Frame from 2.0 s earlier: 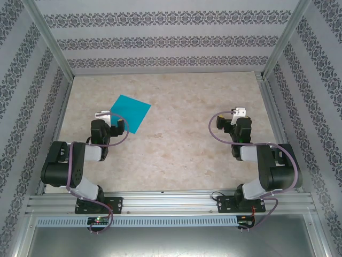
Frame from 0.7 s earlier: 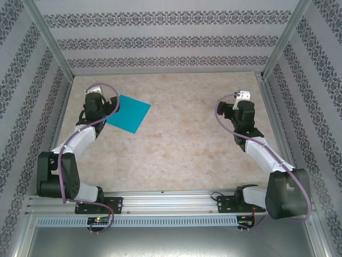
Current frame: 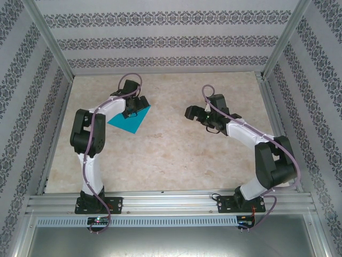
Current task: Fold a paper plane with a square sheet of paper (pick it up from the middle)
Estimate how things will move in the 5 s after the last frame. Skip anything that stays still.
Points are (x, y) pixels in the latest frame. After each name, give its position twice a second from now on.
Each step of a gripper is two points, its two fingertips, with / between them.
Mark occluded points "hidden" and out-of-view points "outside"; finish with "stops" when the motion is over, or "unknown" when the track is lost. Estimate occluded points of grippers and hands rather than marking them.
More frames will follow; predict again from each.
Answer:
teal sheet of paper: (128, 114) (139, 117) (165, 127) (174, 136) (174, 136) (178, 139) (184, 142) (184, 142) (182, 141) (175, 140) (174, 140)
robot's left gripper: (130, 113)/(144, 106) (143, 114)/(156, 107) (174, 132)/(188, 125) (171, 129)/(184, 119) (134, 126)/(146, 114) (131, 128)/(144, 116) (129, 134)/(143, 123) (129, 135)/(143, 124) (130, 136)/(144, 125) (138, 136)/(150, 125) (145, 133)/(157, 123)
robot's right gripper: (188, 113)/(202, 119) (186, 116)/(200, 123) (209, 117)/(224, 127) (202, 121)/(218, 130) (167, 130)/(185, 131) (175, 141)/(192, 142) (174, 140)/(192, 138) (174, 143)/(191, 141) (176, 142)/(190, 141) (167, 135)/(172, 136) (167, 135)/(173, 138)

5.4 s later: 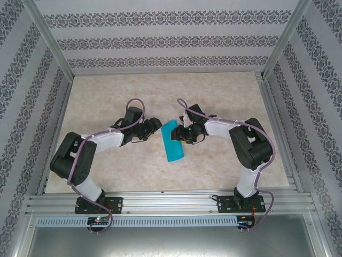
robot's left gripper: (154, 132)/(161, 126) (166, 131)/(167, 130) (166, 135)/(167, 135) (166, 135)/(167, 135) (166, 136)/(166, 136) (159, 126)/(164, 124) (147, 134)/(152, 131) (145, 134)/(150, 131) (149, 137)/(153, 134) (160, 136)/(162, 135) (167, 141)/(168, 141)

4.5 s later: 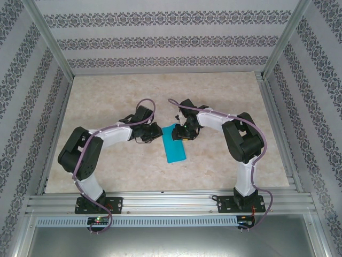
robot's left gripper: (159, 136)/(161, 135) (167, 141)/(168, 141) stops
robot's right gripper: (175, 140)/(182, 141) (175, 141)/(182, 141) (175, 139)/(182, 139) (179, 129)/(183, 130) (174, 135)/(174, 135) (173, 140)/(173, 140) (182, 138)/(182, 138) (174, 135)/(174, 135) (181, 134)/(181, 134) (176, 131)/(176, 131) (185, 126)/(185, 126)

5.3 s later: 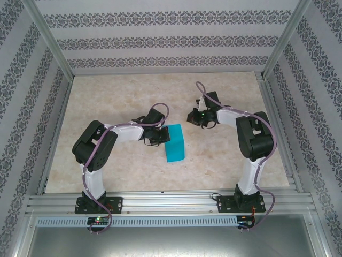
teal sheet of paper: (174, 143) (169, 141) (169, 141) (169, 141) (169, 141) (169, 141) (169, 141) (168, 141) (166, 140) (163, 140) (160, 140)
robot's left gripper: (167, 141)/(167, 141) (163, 138)/(163, 138) (163, 139)/(163, 139) (163, 139)/(163, 139) (162, 139)/(163, 139) (162, 139)/(163, 139) (162, 139)/(163, 139) (162, 139)/(163, 139) (154, 138)/(154, 138) stops
robot's right gripper: (187, 121)/(187, 121) (173, 127)/(173, 127) (188, 122)/(188, 122) (174, 137)/(174, 137) (177, 145)/(177, 145) (174, 142)/(174, 142) (174, 149)/(174, 149) (181, 158)/(181, 158) (172, 139)/(172, 139) (164, 145)/(164, 145) (171, 153)/(171, 153)

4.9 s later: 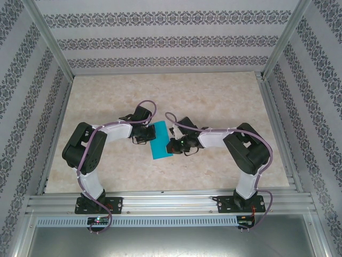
robot's left gripper: (153, 138)/(153, 138) (155, 139)/(155, 139) (166, 129)/(167, 129) (169, 131)/(169, 131) (169, 132)/(169, 132) stops
robot's right gripper: (168, 152)/(168, 152) (176, 149)/(176, 149) (171, 144)/(171, 144) (168, 139)/(168, 139) (168, 140)/(168, 140) (168, 140)/(168, 140) (170, 143)/(170, 143) (177, 153)/(177, 153) (171, 142)/(171, 142) (170, 147)/(170, 147) (171, 147)/(171, 147)

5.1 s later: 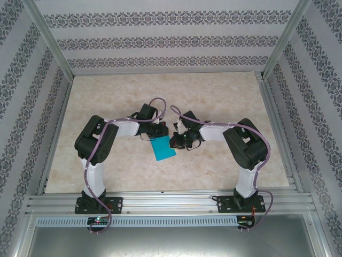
teal sheet of paper: (161, 141) (160, 141) (160, 143) (161, 145) (161, 146) (162, 145) (164, 143) (167, 142) stops
robot's left gripper: (168, 134)/(169, 134) (167, 129)/(167, 128) (162, 126)/(162, 126) (150, 118)/(152, 117) (131, 112)/(139, 108) (115, 127)/(129, 118) (120, 134)/(134, 124) (125, 145)/(139, 134) stops
robot's right gripper: (171, 147)/(171, 147) (171, 148)/(171, 148) (171, 148)/(171, 148) (172, 150)/(172, 150) (164, 148)/(172, 146) (161, 154)/(170, 150) (167, 143)/(175, 144) (166, 151)/(179, 147) (162, 160)/(173, 152) stops

